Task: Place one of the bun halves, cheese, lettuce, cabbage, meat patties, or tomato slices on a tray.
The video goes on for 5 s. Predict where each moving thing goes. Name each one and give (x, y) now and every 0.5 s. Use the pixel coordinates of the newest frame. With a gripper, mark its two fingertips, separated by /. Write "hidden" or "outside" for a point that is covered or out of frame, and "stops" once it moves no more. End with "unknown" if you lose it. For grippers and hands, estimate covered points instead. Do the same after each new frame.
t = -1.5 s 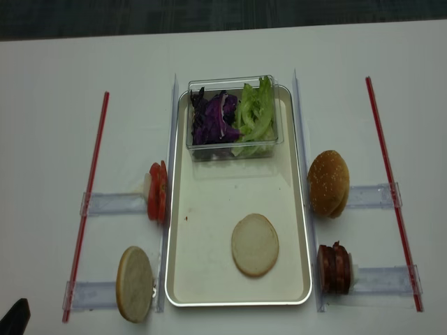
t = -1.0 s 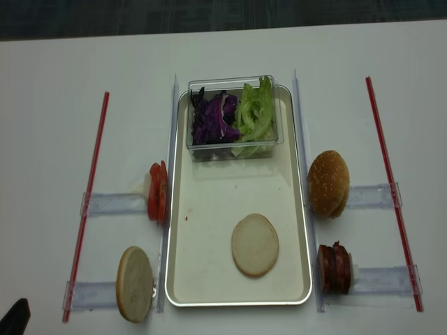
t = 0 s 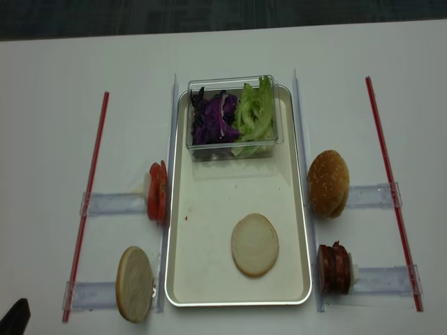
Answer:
robot's left gripper: outside outside outside outside outside/(3, 290) outside/(15, 281) outside/(21, 254) outside/(32, 231) (12, 208)/(44, 209) (30, 190)/(60, 189) (38, 173)/(68, 172)

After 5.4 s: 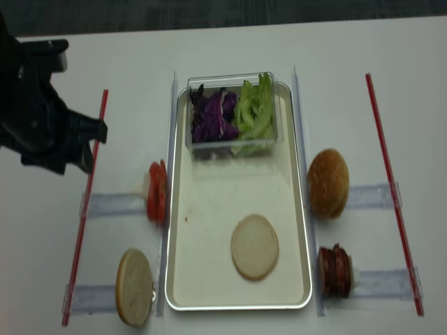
robot's left gripper: (46, 166)/(74, 165) (53, 164)/(81, 163) (54, 163)/(81, 163) (89, 169)/(115, 170) (129, 173)/(155, 175) (153, 170)/(179, 171) (161, 176)/(185, 176) (159, 171)/(183, 170) (160, 182)/(183, 181) (162, 179)/(184, 178) (161, 186)/(183, 185)

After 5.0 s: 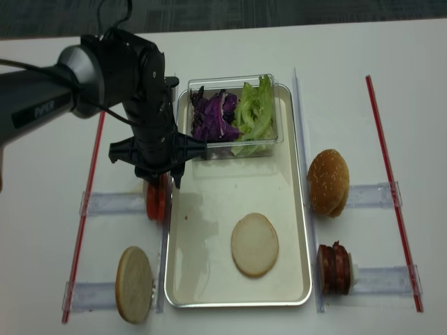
red tomato slice: (162, 192) (162, 192) (161, 193) (160, 193) (160, 193) (160, 193) (159, 190) (158, 189) (157, 190) (155, 190) (168, 200)
robot's left gripper: (161, 186)/(183, 185) (157, 186)/(173, 186) (158, 189)/(167, 189) (160, 188)/(164, 188) (160, 188)/(164, 188) (160, 188)/(164, 188) (160, 185)/(163, 185) (159, 174)/(162, 174) (156, 164)/(160, 164) (152, 173)/(156, 173) (169, 192)/(172, 192)

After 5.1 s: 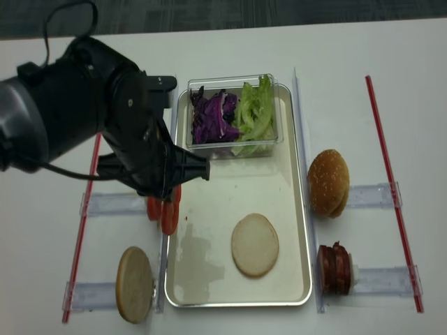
red tomato slice: (171, 202) (193, 228) (208, 235) (228, 229) (246, 217) (253, 229) (255, 238) (255, 240) (254, 241) (254, 241) (251, 243)
robot's left gripper: (173, 196)/(176, 196) (198, 222)/(202, 222) (214, 234)/(218, 234) (243, 225)/(246, 224) (269, 215)/(271, 215) (279, 230)/(281, 229) (278, 237)/(280, 236) (276, 240)/(278, 239) (276, 240)/(278, 239) (273, 241)/(281, 238) (269, 244)/(290, 236)

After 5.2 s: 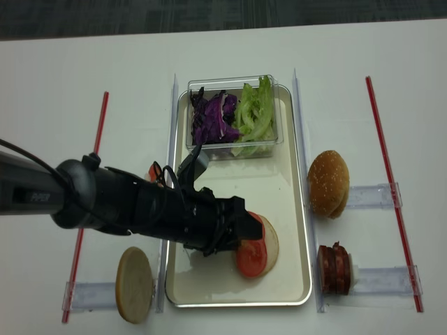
robot's left gripper: (269, 244)/(290, 236) (266, 240)/(287, 231) (258, 236)/(277, 225) (250, 237)/(267, 227) (252, 228)/(270, 219) (255, 202)/(274, 194) (246, 191)/(267, 184) (228, 183)/(250, 180) (202, 195)/(223, 194) (175, 196)/(196, 197) (151, 193)/(173, 196)

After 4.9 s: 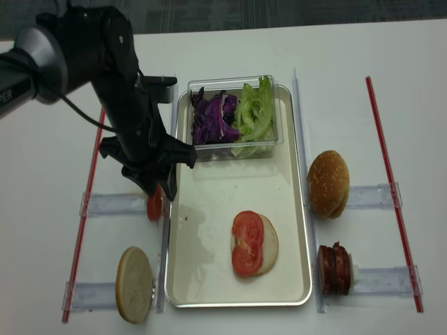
robot's left gripper: (156, 194)/(177, 197) (145, 191)/(167, 195) (108, 178)/(129, 179) (67, 173)/(89, 173) (47, 172)/(71, 171) (38, 160)/(65, 161) (23, 168)/(54, 168) (5, 197)/(38, 197) outside/(34, 220) outside/(26, 261) outside/(25, 306)

